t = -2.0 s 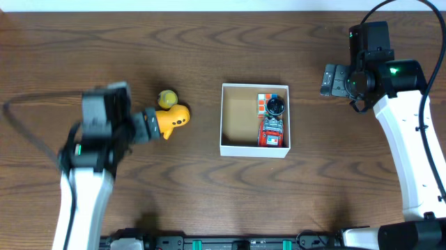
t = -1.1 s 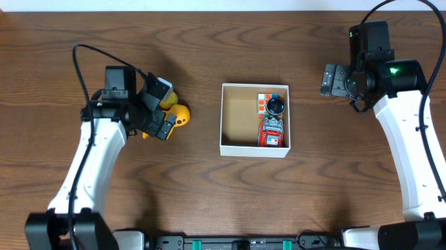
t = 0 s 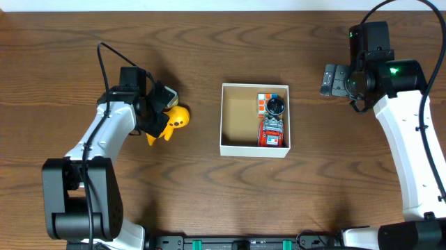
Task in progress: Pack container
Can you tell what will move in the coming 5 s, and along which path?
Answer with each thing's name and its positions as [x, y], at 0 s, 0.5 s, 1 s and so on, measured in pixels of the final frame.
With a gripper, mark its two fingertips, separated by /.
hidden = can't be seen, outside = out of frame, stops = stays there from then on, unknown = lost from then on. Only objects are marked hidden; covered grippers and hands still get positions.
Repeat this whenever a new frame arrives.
orange toy figure: [169, 124] [176, 117] [240, 116] [251, 111] [245, 114] [244, 118] [245, 119] [243, 121] stops
small yellow ball: [169, 100] [171, 106] hidden [189, 126] [189, 121] [183, 114] [176, 110] [172, 111] [173, 109] hidden hidden
robot's left gripper: [158, 124]/[159, 124] [168, 117]/[168, 118] [232, 115]/[233, 115] [235, 114]/[236, 114] [232, 118]/[232, 118] [232, 122]/[233, 122] [234, 122]/[236, 122] [229, 121]/[240, 121] [211, 108]/[224, 109] [163, 86]/[184, 86] [155, 99]/[179, 99]

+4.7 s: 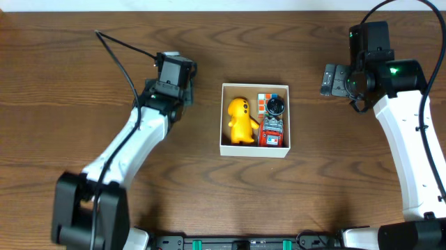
small yellow ball: hidden hidden hidden hidden [217, 85] hidden hidden [255, 121] stops
robot's left gripper: [156, 87]/[181, 86] [157, 103]/[179, 103] [155, 109]/[178, 110] [164, 109]/[168, 109] [197, 79]/[203, 80] [258, 100]/[263, 103] [249, 92]/[255, 94] [238, 89]/[262, 95] [218, 78]/[243, 82] [108, 83]/[146, 72] [98, 89]/[136, 76]

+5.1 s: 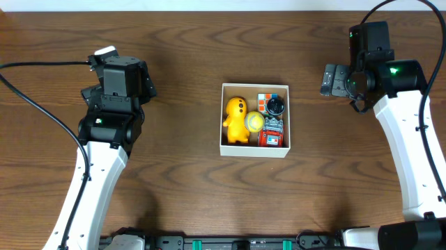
robot's left gripper: [98, 89]/[135, 76] [98, 89]/[135, 76] [98, 89]/[135, 76] [98, 89]/[135, 76] [98, 89]/[135, 76] [98, 89]/[135, 76] [98, 89]/[135, 76] [98, 89]/[135, 76] [98, 89]/[135, 76] [98, 89]/[135, 76] [74, 95]/[116, 77]
robot's right gripper: [331, 81]/[371, 87] [331, 81]/[371, 87] [334, 79]/[375, 85] [388, 113]/[442, 121] [378, 170]/[425, 177] [345, 135]/[382, 143] [337, 139]/[374, 145] stops

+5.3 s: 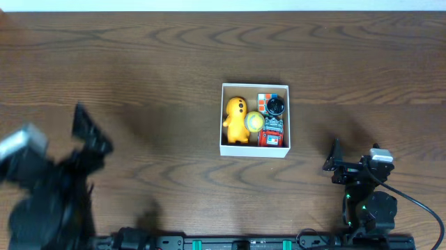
robot's left gripper: [32, 140]/[80, 115] [44, 183]/[82, 156] [87, 154]/[119, 136] [96, 153]/[130, 139] stops

